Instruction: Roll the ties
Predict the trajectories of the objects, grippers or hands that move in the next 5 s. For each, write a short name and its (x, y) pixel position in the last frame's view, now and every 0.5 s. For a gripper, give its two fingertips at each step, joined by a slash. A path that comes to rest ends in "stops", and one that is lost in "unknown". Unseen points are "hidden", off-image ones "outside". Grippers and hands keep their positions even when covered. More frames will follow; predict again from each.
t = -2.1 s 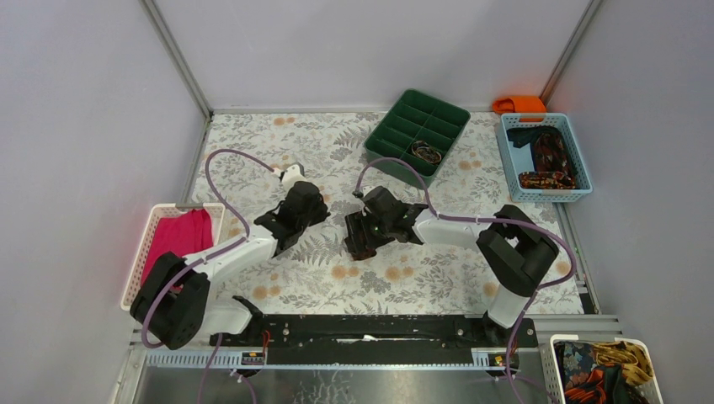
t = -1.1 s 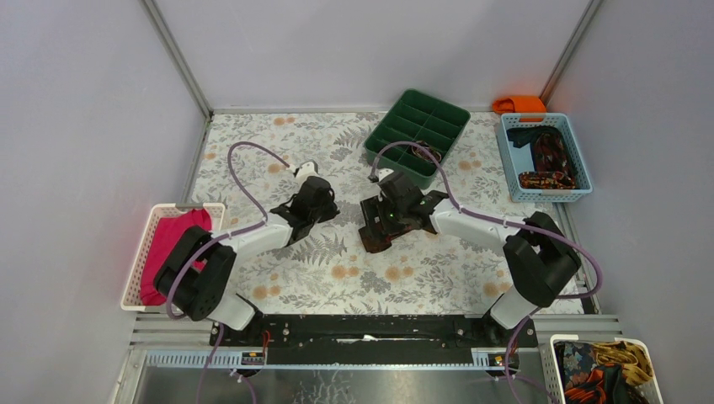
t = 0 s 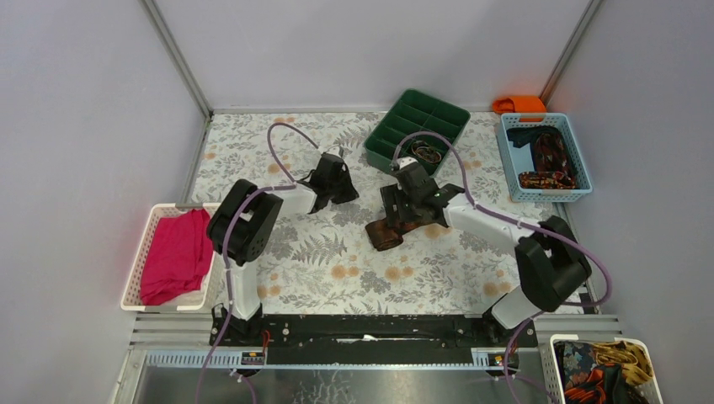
dark brown patterned tie: (392, 230) (396, 227) (402, 224) (403, 222) (401, 220) (398, 218) (398, 215) (399, 210) (394, 209) (389, 209) hidden
robot's left gripper: (358, 194)/(358, 194) (371, 198)/(371, 198) (376, 208)/(376, 208) (375, 208)/(375, 208) (375, 208)/(375, 208) (342, 190)/(342, 190) (308, 174)/(308, 174) (295, 183)/(295, 183) stops
robot's right gripper: (388, 218)/(412, 211) (394, 246)/(394, 246) (394, 257)/(394, 257) (384, 242)/(384, 242) (380, 235)/(380, 235) (395, 239)/(396, 239) (368, 216)/(384, 208) (358, 233)/(374, 217) (367, 227)/(384, 214) (380, 221)/(393, 213) (374, 220)/(384, 215)

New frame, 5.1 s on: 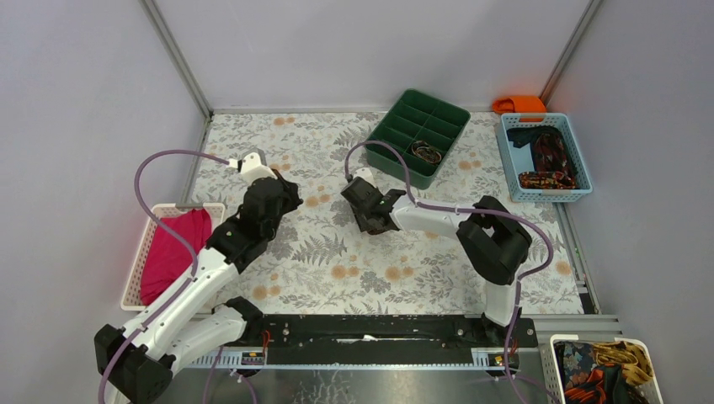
dark brown patterned tie: hidden (364, 227) (356, 229) (357, 230) (364, 231) (377, 229) (384, 229) (388, 228) stops
robot's left gripper: (295, 184)/(295, 184) (300, 186)/(300, 186) (316, 188)/(316, 188) (327, 195)/(327, 195) (331, 198)/(331, 198) (334, 203)/(334, 203) (343, 208)/(343, 208) (356, 210)/(356, 210) (366, 209)/(366, 209) (373, 210)/(373, 210) (377, 205)/(377, 205)
robot's right gripper: (364, 223)/(375, 218) (335, 235)/(344, 233) (338, 234)/(346, 233) (340, 234)/(353, 233) (345, 235)/(363, 231) (351, 231)/(369, 229) (360, 231)/(379, 228) (367, 232)/(390, 227) (370, 220)/(393, 215) (380, 224)/(393, 221) (390, 217)/(405, 215)

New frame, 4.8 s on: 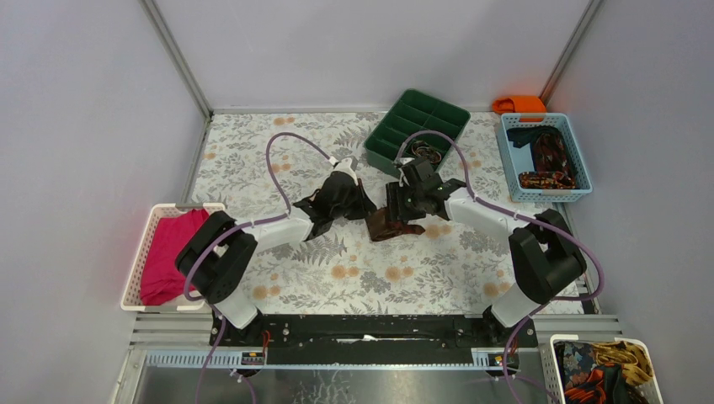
robot's left gripper: (376, 206)/(376, 206) (377, 206)/(377, 206) (379, 204)/(379, 204) (369, 208)/(369, 208) (376, 218)/(376, 218) (380, 221)/(380, 221) (374, 220)/(374, 220) (370, 217)/(370, 217) (366, 217)/(366, 217) (373, 211)/(373, 211) (376, 215)/(376, 215)
robot's right gripper: (387, 218)/(401, 216) (396, 221)/(411, 219) (402, 219)/(418, 218) (406, 220)/(422, 220) (408, 221)/(421, 221) (399, 220)/(409, 220) (387, 219)/(397, 219) (381, 220)/(387, 220) (379, 218)/(388, 219) (396, 215)/(410, 216) (407, 217)/(417, 218)

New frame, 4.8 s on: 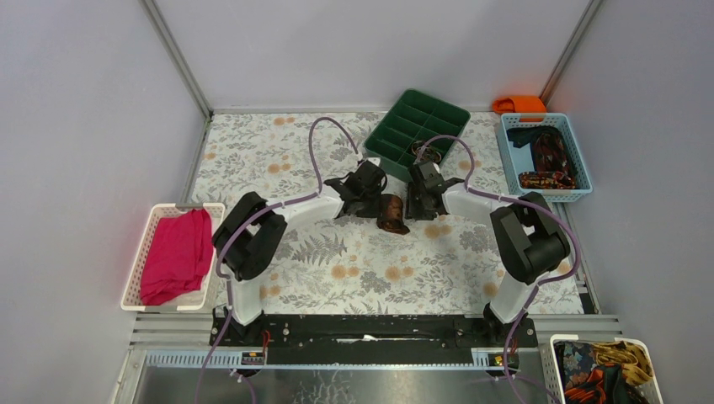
dark brown patterned tie: (392, 214) (392, 218) (393, 218) (398, 220) (404, 223) (409, 223) (404, 218) (395, 213) (384, 211) (379, 214) (378, 218)
robot's left gripper: (376, 213)/(376, 213) (372, 221)/(372, 221) (374, 223)/(374, 223) (383, 224)/(383, 224) (392, 225)/(392, 225) (397, 230)/(397, 230) (401, 232)/(401, 232) (372, 220)/(372, 220) (363, 215)/(363, 215) stops
robot's right gripper: (408, 217)/(416, 218) (410, 222)/(425, 224) (398, 212)/(419, 212) (386, 219)/(409, 219) (389, 224)/(414, 224) (397, 225)/(419, 224) (400, 218)/(410, 217) (391, 210)/(400, 208) (373, 202)/(382, 199) (373, 214)/(383, 213) (370, 220)/(380, 220)

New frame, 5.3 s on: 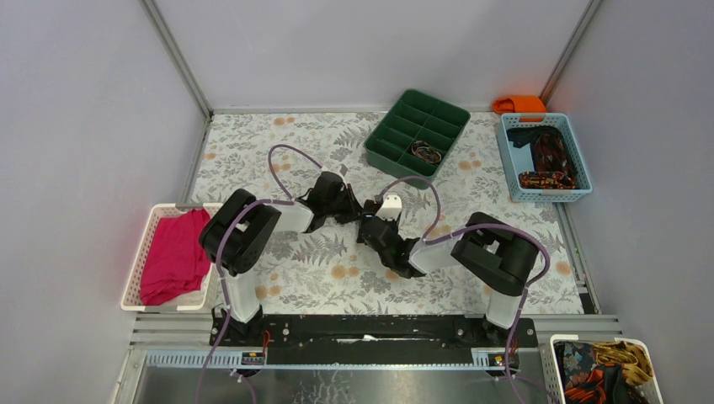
robot's right gripper: (360, 225)/(378, 225) (352, 238)/(374, 235) (354, 246)/(381, 241) (362, 232)/(390, 228) (408, 235)/(409, 235) (416, 214)/(417, 214) (404, 217)/(404, 217) (404, 221)/(416, 221) (396, 254)/(396, 254) (389, 233)/(389, 233) (399, 217)/(402, 217)

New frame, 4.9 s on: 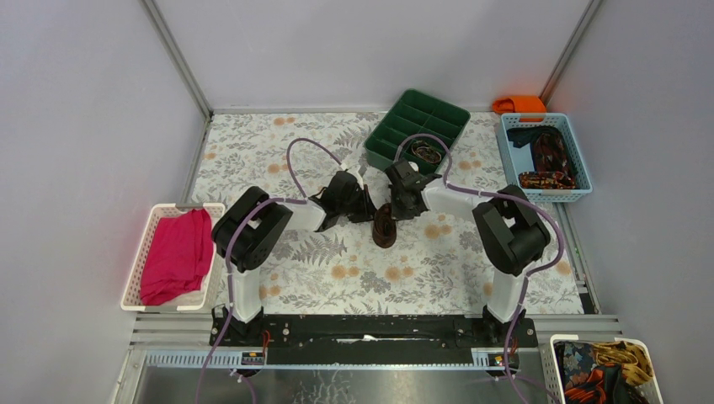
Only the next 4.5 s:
robot's right gripper: (398, 218)/(398, 218) (404, 215)/(424, 214) (388, 222)/(414, 222) (378, 227)/(405, 227) (374, 227)/(400, 227) (367, 227)/(394, 226) (371, 235)/(399, 231) (379, 232)/(407, 223) stops

